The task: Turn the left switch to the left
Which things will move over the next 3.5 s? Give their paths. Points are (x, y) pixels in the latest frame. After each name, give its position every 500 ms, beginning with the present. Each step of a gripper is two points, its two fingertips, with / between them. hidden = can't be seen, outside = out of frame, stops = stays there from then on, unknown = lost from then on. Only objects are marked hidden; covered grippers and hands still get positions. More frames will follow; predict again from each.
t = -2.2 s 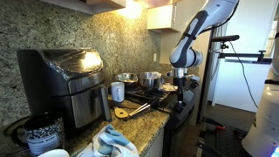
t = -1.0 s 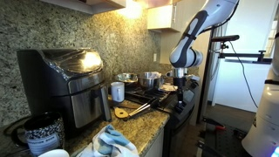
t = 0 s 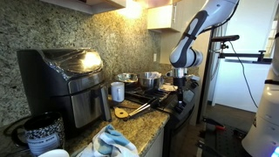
gripper: (180, 106)/(180, 107) (179, 109)/(180, 111) (179, 109)/(180, 113) (175, 104)/(176, 108) (173, 98)/(173, 102) (173, 93)/(172, 96) (171, 85)/(169, 87) (171, 81)/(169, 82)

